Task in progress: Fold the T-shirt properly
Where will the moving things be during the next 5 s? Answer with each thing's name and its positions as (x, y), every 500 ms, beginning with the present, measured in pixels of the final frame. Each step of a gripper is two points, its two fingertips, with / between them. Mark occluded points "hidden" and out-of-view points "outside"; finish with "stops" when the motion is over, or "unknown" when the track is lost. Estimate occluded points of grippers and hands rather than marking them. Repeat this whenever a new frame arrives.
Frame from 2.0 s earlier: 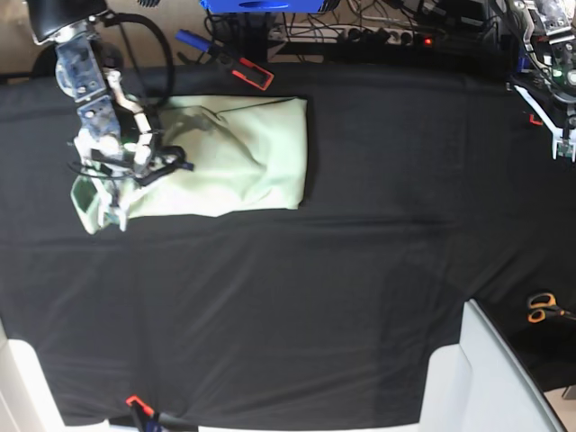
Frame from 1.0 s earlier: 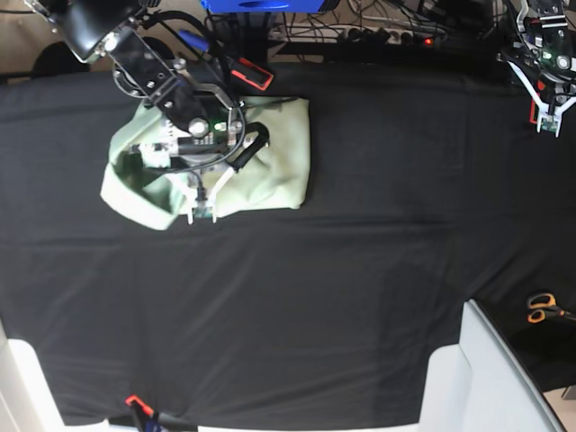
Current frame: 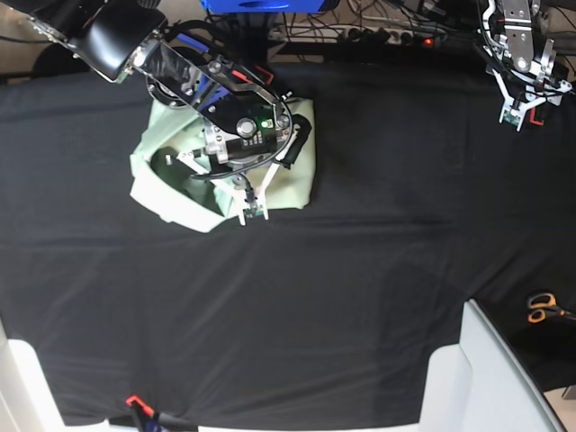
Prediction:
light green collared T-shirt: (226, 162) (235, 158) (233, 163) (238, 162) (241, 159) (243, 157) (245, 155) (245, 155) (245, 155) (243, 155) (240, 155)
robot's left gripper: (542, 79)/(515, 66) (542, 78)/(514, 65) (542, 79)/(514, 66) (542, 79)/(514, 66) (539, 73)/(511, 60) (540, 82)/(512, 69) (539, 81)/(512, 69) (474, 88)/(446, 74) (404, 141)/(364, 129) (337, 151)/(301, 141) (301, 146)/(267, 138)
robot's right gripper: (237, 153)/(233, 154) (261, 143)/(258, 144) (259, 163)/(256, 164) (269, 152)/(266, 153) (298, 147)/(267, 159) (328, 151)/(288, 166) (367, 150)/(317, 165) (222, 204)/(190, 198) (134, 164)/(133, 163) (145, 145)/(144, 145) (145, 135)/(144, 135)

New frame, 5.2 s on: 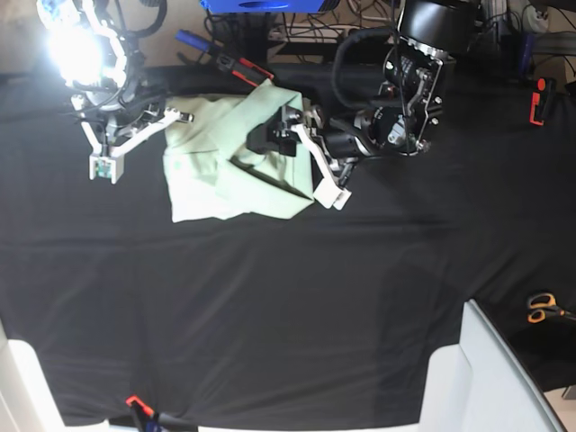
light green collared T-shirt: (239, 155) (240, 157) (241, 161) (264, 168) (270, 178) (273, 189) (283, 202) (284, 205) (268, 193) (258, 211) (255, 227)
robot's left gripper: (288, 141)/(255, 132) (273, 131)/(270, 130) (286, 145)/(284, 144) (320, 179)/(318, 176) (325, 229)/(324, 225) (291, 217)/(291, 213) (301, 225)/(299, 222) (295, 218)/(292, 215) (273, 205)/(271, 203) (267, 228)/(265, 225) (284, 240)/(282, 238)
robot's right gripper: (145, 135)/(144, 135) (145, 135)/(144, 135) (144, 137)/(143, 137) (143, 140)/(142, 140) (144, 144)/(143, 144) (144, 145)/(143, 144) (136, 148)/(135, 148) (144, 148)/(143, 148) (143, 153)/(142, 153) (148, 149)/(147, 149) (148, 149)/(147, 149)

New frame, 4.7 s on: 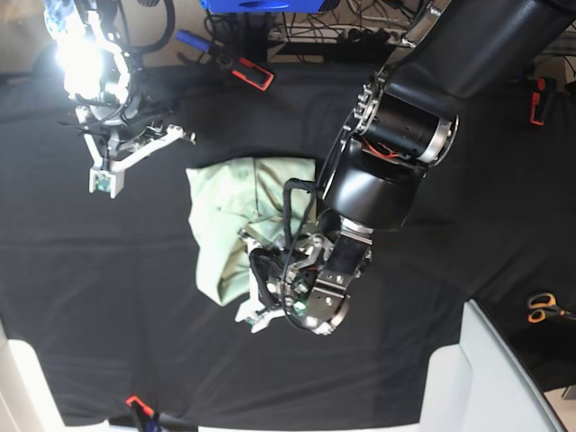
light green collared T-shirt: (256, 229) (253, 225) (250, 222) (247, 220) stops
robot's left gripper: (276, 248)/(273, 246) (287, 232)/(285, 230) (283, 233)/(281, 230) (265, 233)/(263, 230) (264, 233)/(263, 230) (271, 269)/(256, 232) (271, 311)/(248, 259) (295, 257)/(295, 256) (299, 232)/(299, 231) (271, 244)/(271, 243) (268, 265)/(268, 264)
robot's right gripper: (148, 149)/(147, 149) (148, 149)/(147, 149) (147, 149)/(146, 149) (145, 148)/(144, 148) (145, 152)/(144, 152) (145, 151)/(144, 151) (159, 144)/(158, 144) (168, 134)/(167, 134) (171, 124)/(170, 124) (169, 127)/(168, 127) (168, 128)/(167, 128)

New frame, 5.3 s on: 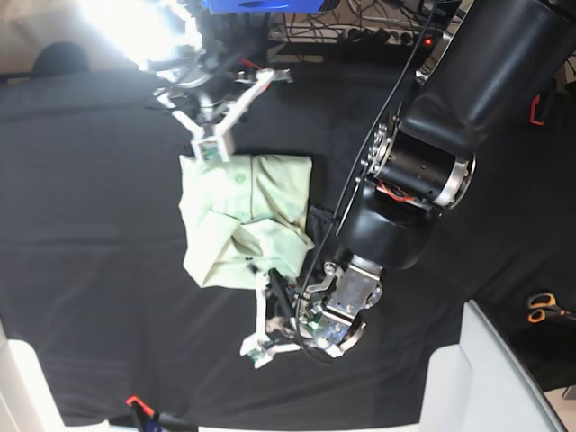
robot's left gripper: (271, 297)/(270, 297) (320, 251)/(320, 250) (291, 184)/(290, 184) (288, 149)/(288, 148) (323, 173)/(322, 173) (360, 231)/(326, 213) (328, 238)/(297, 234) (302, 244)/(285, 243) (295, 246)/(292, 245) (287, 260)/(284, 260) (281, 262)/(278, 262)
robot's right gripper: (244, 114)/(243, 114) (182, 147)/(181, 147) (164, 137)/(163, 137) stops

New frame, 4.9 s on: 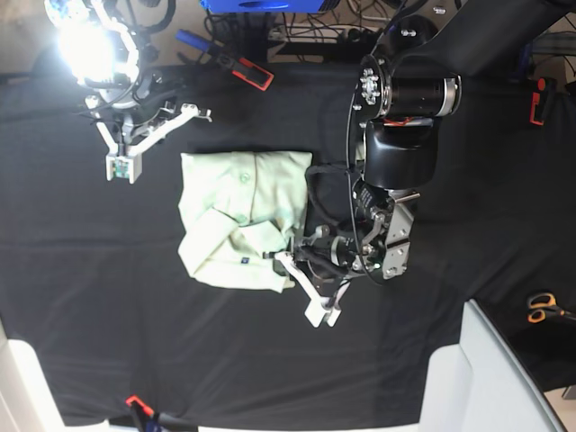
light green collared T-shirt: (243, 220) (246, 222) (248, 229) (249, 232) (248, 226) stops
robot's left gripper: (279, 261)/(276, 260) (291, 263)/(288, 263) (295, 276)/(286, 275) (297, 290)/(286, 289) (310, 295)/(280, 292) (286, 295)/(276, 293) (266, 279)/(265, 278) (247, 258)/(246, 258) (250, 260)/(249, 260) (251, 262)/(250, 262) (330, 201)/(329, 201)
robot's right gripper: (163, 135)/(162, 135) (163, 135)/(162, 135) (163, 135)/(162, 135) (163, 135)/(162, 135) (163, 135)/(162, 135) (163, 135)/(162, 134) (228, 145)/(227, 145) (246, 193)/(245, 193) (208, 191)/(207, 191) (212, 187)/(211, 187) (131, 171)/(130, 172)

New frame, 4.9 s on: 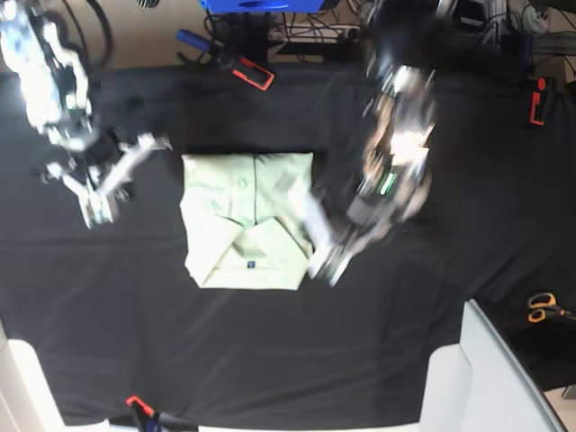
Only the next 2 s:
robot's left gripper: (299, 231)/(298, 230) (358, 75)/(358, 74) outside outside outside
robot's right gripper: (138, 196)/(138, 196) (161, 56)/(160, 56) outside outside outside

